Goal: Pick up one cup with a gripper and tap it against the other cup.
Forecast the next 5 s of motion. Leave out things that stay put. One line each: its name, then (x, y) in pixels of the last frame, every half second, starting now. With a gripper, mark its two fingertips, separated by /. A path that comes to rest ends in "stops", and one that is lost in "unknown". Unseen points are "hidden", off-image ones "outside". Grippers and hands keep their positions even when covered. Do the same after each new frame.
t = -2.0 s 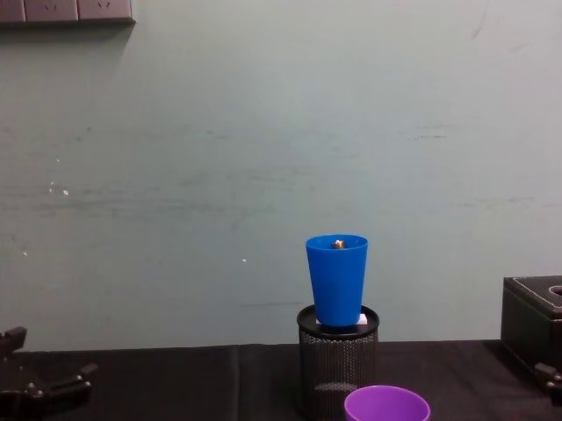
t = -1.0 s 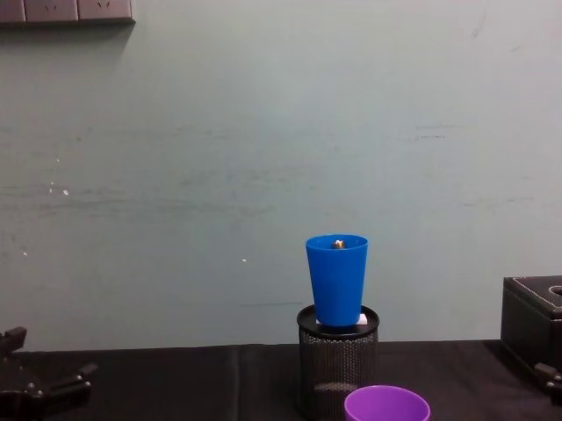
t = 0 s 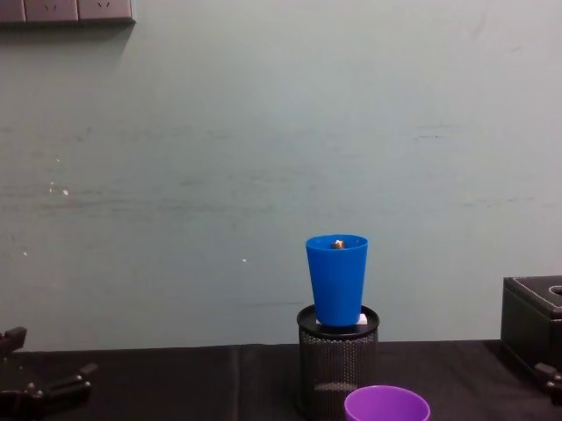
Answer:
purple plastic cup: (387, 410) (387, 410) (387, 410) (387, 410) (387, 410) (387, 410) (384, 410) (384, 408) (377, 359) (369, 298) (366, 275)
robot's right gripper: (542, 375)/outside (553, 335)/outside (483, 411)/(541, 364) outside/(479, 413) outside/(441, 408) outside/(400, 395) outside/(390, 392) outside/(383, 395) (336, 337)/(378, 310) (320, 249)/(363, 229) (320, 249)/(363, 229)

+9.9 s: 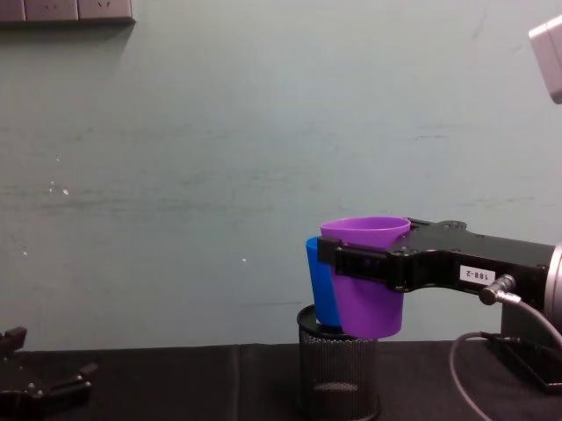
purple plastic cup: (367, 276) (367, 276) (360, 287) (353, 291) (349, 277) (347, 260) (344, 247) (342, 246) (346, 238) stops
blue plastic cup: (337, 279) (337, 279) (337, 279) (337, 279) (337, 279) (336, 275) (334, 271) stops
robot's right gripper: (321, 250)/(364, 230) (321, 250)/(364, 230) (322, 281)/(363, 264) (312, 264)/(353, 249) (311, 256)/(351, 241) (309, 237)/(348, 222) (309, 220)/(347, 208) (308, 220)/(346, 211) (310, 213)/(348, 205) stops

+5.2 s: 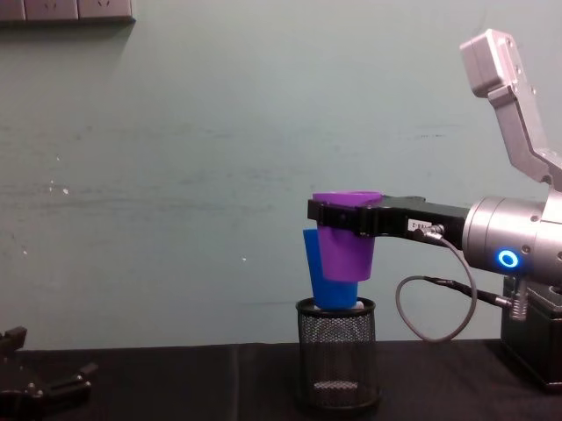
purple plastic cup: (347, 235) (347, 235) (347, 235) (347, 235) (347, 235) (347, 235) (347, 235) (347, 235) (347, 235) (347, 235) (336, 239)
robot's right gripper: (312, 210)/(350, 202) (312, 210)/(350, 202) (312, 210)/(349, 202) (312, 210)/(350, 203) (312, 210)/(350, 202) (312, 210)/(350, 203) (312, 210)/(350, 203) (312, 210)/(349, 202) (312, 210)/(350, 202) (312, 210)/(349, 202) (299, 213)/(338, 204)

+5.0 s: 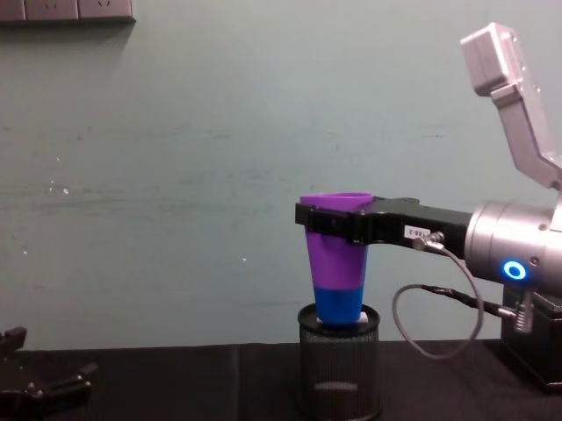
purple plastic cup: (336, 239) (357, 306) (378, 373) (388, 398) (392, 406) (389, 409) stops
robot's right gripper: (299, 213)/(338, 204) (306, 254)/(348, 237) (334, 351)/(378, 327) (346, 396)/(392, 372) (348, 414)/(394, 390) (344, 418)/(393, 391) (332, 395)/(394, 360) (338, 309)/(404, 280) (461, 277)/(537, 268) (490, 328)/outside (489, 329)/outside

